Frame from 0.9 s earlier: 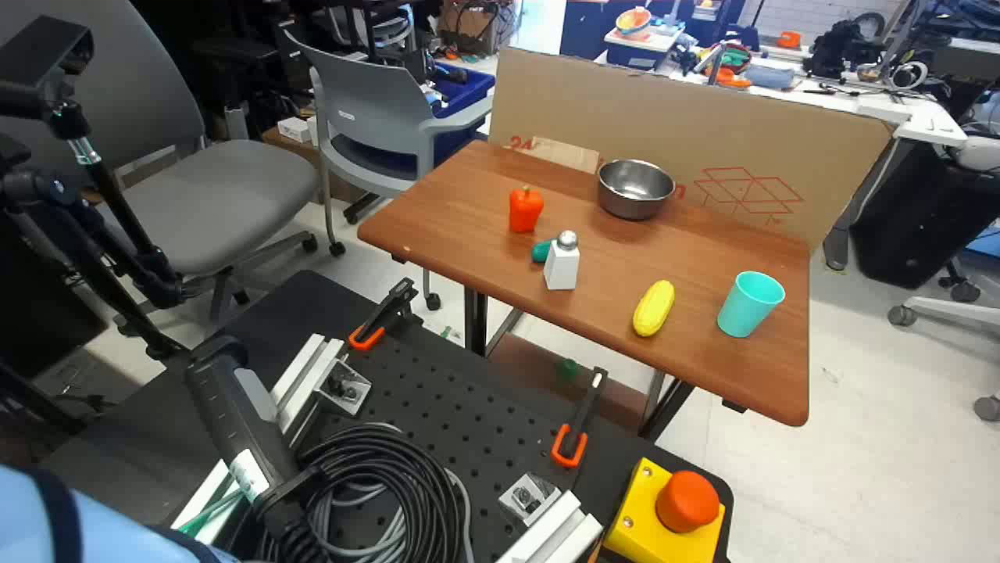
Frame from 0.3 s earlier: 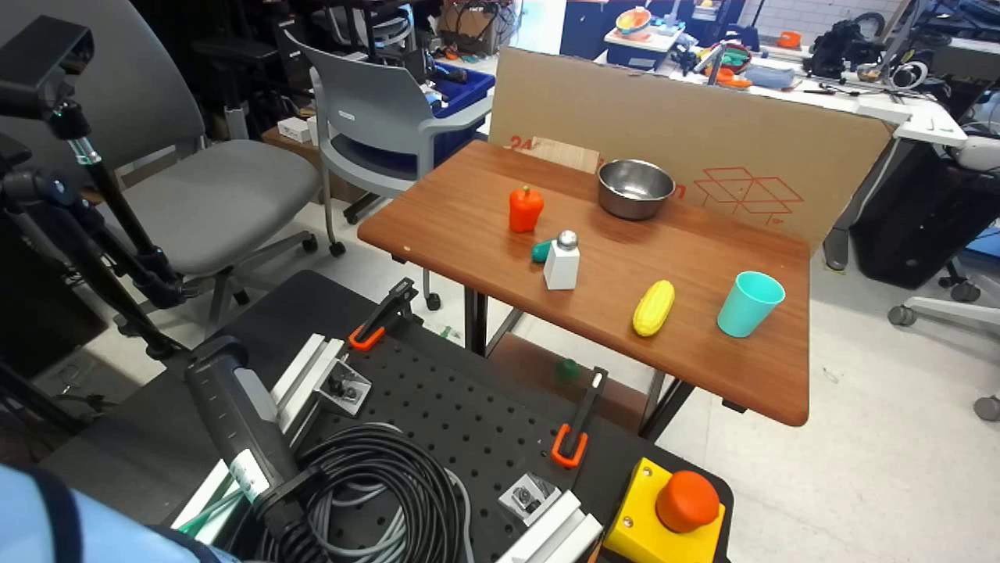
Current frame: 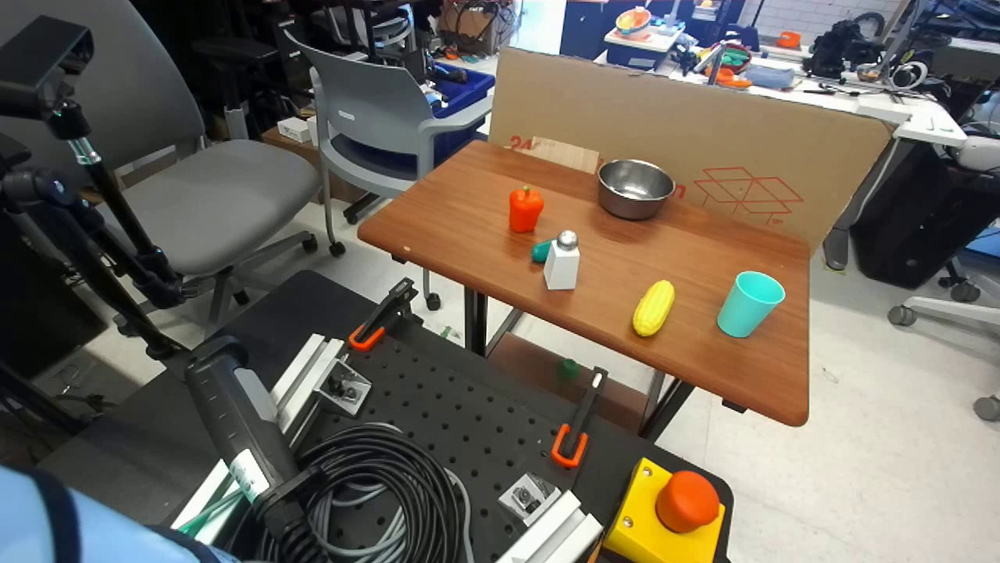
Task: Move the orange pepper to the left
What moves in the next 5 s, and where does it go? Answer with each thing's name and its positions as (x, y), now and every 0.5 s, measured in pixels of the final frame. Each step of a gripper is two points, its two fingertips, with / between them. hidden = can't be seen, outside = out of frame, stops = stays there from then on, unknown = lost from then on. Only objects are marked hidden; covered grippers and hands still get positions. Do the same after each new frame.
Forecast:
orange bell pepper: (525, 210) (525, 210) (525, 210) (525, 210) (524, 209) (515, 204) (478, 172) (434, 185) (411, 202) (409, 216) (413, 216)
gripper: outside (510, 117)/(438, 112) (553, 199)/(504, 177) (541, 204)/(499, 183) (540, 217)/(503, 197) (520, 219)/(499, 208) (484, 187)/(464, 179) (428, 185)/(405, 177) (419, 231)/(396, 223) (418, 228)/(383, 216) (438, 155)/(387, 145)

